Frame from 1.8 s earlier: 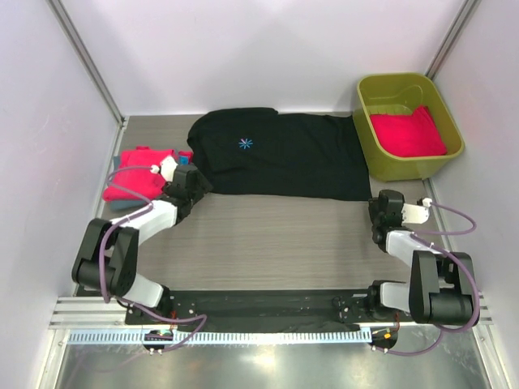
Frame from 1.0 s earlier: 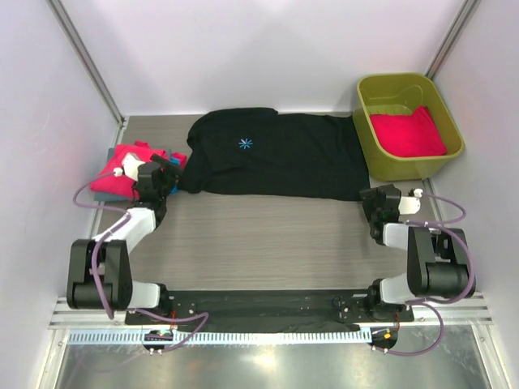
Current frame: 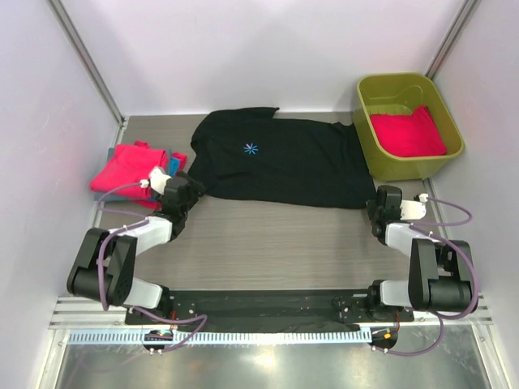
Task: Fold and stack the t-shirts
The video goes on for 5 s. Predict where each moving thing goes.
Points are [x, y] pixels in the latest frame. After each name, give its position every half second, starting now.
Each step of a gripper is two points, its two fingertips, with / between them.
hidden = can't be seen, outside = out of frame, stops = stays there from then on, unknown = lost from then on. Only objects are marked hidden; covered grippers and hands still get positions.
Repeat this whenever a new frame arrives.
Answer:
black t-shirt with blue star: [281, 160] [280, 160] [279, 163] [280, 170] [281, 171] [281, 172] [282, 172] [281, 173] [275, 183] [269, 194] [270, 186]
robot's left gripper: [186, 197]/[199, 182] [188, 191]/[192, 187] [175, 184]/[175, 184] [166, 212]/[180, 194] [181, 211]/[192, 199] [189, 213]/[193, 209] [193, 201]/[196, 198] [191, 202]/[191, 202] [179, 170]/[179, 170] [175, 233]/[175, 233] [173, 170]/[173, 170]
robot's right gripper: [373, 203]/[374, 204] [372, 207]/[372, 208] [374, 206]/[374, 207] [377, 217]/[377, 218] [378, 220]/[378, 221] [377, 222]/[377, 222] [377, 222]/[377, 223] [377, 222]/[377, 223] [388, 190]/[388, 191] [377, 239]/[377, 239] [381, 221]/[381, 222]

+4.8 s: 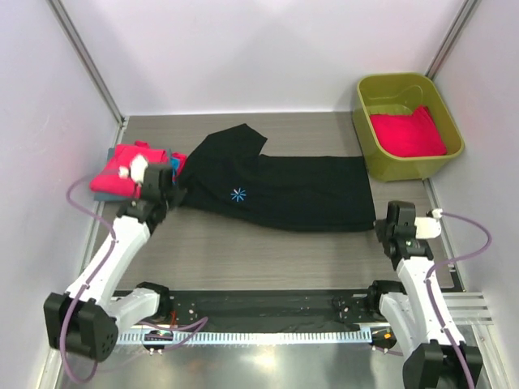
black t-shirt with blue star: [270, 185] [269, 189] [268, 196] [268, 202] stops
robot's left gripper: [178, 192]/[178, 192] [172, 232]/[172, 232] [172, 239]/[172, 239] [162, 246]/[175, 231] [170, 211]/[191, 194] [190, 164]/[212, 151] [208, 130]/[228, 120] [211, 132]/[230, 125] [225, 134]/[232, 132] [214, 138]/[214, 138] [199, 131]/[199, 131]
robot's right gripper: [380, 225]/[380, 225] [379, 231]/[379, 231] [379, 237]/[379, 238] [379, 229]/[387, 252] [363, 197]/[377, 209] [332, 165]/[349, 169] [330, 160]/[346, 163] [332, 159]/[348, 163] [335, 156]/[350, 160] [333, 151]/[347, 155] [331, 152]/[346, 155]

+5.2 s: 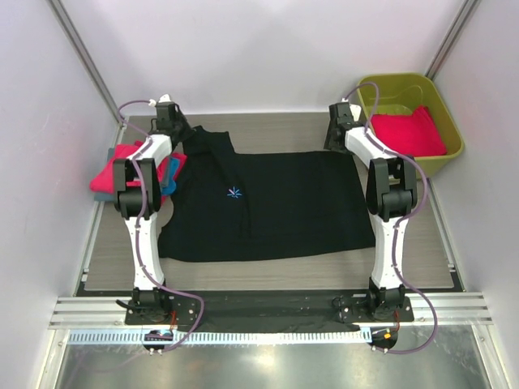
black t-shirt with blue star: [264, 203] [264, 203] [265, 202] [265, 200] [266, 201] [267, 203] [266, 206] [266, 210] [267, 215] [267, 218] [268, 220]
robot's left gripper: [193, 130]/[193, 130] [195, 127]/[195, 127] [199, 125]/[199, 125] [207, 123]/[207, 123] [212, 126]/[212, 126] [211, 132]/[211, 132] [208, 141]/[208, 141] [195, 158]/[195, 158] [190, 169]/[190, 169] [183, 181]/[183, 181] [183, 200]/[183, 200]
robot's right gripper: [332, 149]/[347, 152] [335, 149]/[350, 152] [344, 151]/[344, 151] [345, 147]/[345, 147] [351, 146]/[351, 146] [360, 146]/[360, 146] [350, 162]/[350, 162] [355, 162]/[355, 162] [360, 176]/[360, 176] [363, 181]/[363, 181] [362, 201]/[362, 201]

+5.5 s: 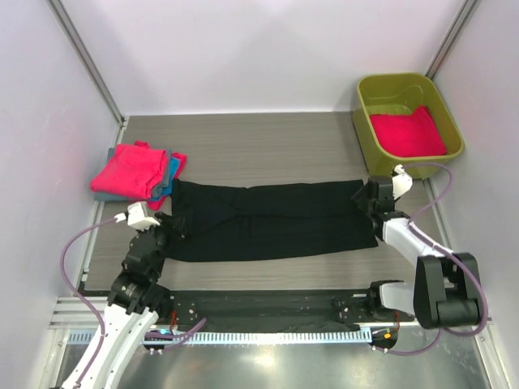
black t-shirt with blue star: [268, 220] [268, 220] [268, 220] [270, 218] [273, 213] stops
robot's left gripper: [174, 216]/[182, 213] [172, 223]/[189, 214] [177, 206]/[195, 196] [177, 206]/[191, 192] [174, 210]/[187, 195] [176, 200]/[190, 186] [185, 184]/[196, 172] [181, 197]/[191, 187] [177, 200]/[188, 189] stops
robot's right gripper: [360, 194]/[372, 203] [351, 186]/[361, 192] [302, 180]/[310, 182] [278, 190]/[284, 190] [286, 174]/[291, 175] [267, 172]/[277, 173] [229, 189]/[236, 188] [221, 199]/[228, 198] [215, 196]/[223, 195] [217, 199]/[217, 199] [226, 212]/[226, 212]

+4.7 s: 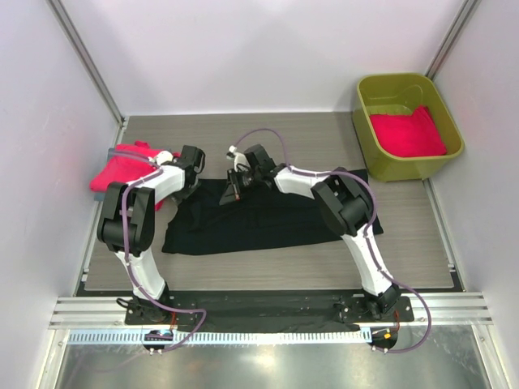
robot's left gripper: [177, 200]/[187, 189] [175, 199]/[186, 189] [175, 198]/[186, 189] [173, 188]/[186, 175] [185, 203]/[197, 191] [186, 206]/[198, 195] [186, 205]/[198, 194] [184, 202]/[198, 191] [182, 225]/[197, 211] [191, 237]/[204, 223] [198, 232]/[210, 218]
robot's right gripper: [221, 204]/[221, 204] [236, 228]/[237, 228] [238, 236]/[245, 233] [217, 211]/[226, 211] [207, 211]/[217, 211] [204, 230]/[212, 230] [196, 262]/[203, 259] [207, 241]/[216, 238] [299, 206]/[301, 206] [345, 219]/[345, 219] [349, 223]/[349, 223]

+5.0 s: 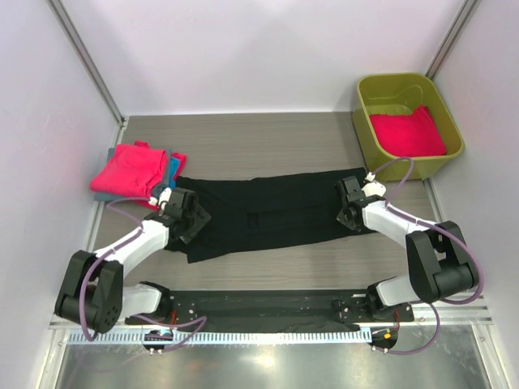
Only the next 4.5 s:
black t-shirt with blue star: [271, 212] [281, 206] [290, 207] [291, 208] [290, 207] [290, 207] [287, 201] [285, 195] stops
robot's left gripper: [197, 233]/[210, 219] [223, 192]/[233, 183] [258, 143]/[268, 137] [247, 143]/[265, 133] [244, 162]/[261, 153] [249, 170]/[261, 163] [249, 157]/[257, 152] [237, 186]/[256, 175] [222, 208]/[242, 195] [245, 248]/[264, 241]
robot's right gripper: [349, 223]/[349, 223] [318, 241]/[318, 241] [236, 262]/[236, 262] [277, 191]/[283, 191] [307, 171]/[324, 176] [306, 170]/[318, 173] [306, 156]/[313, 159] [314, 181]/[332, 187] [318, 223]/[338, 227] [324, 246]/[340, 250]

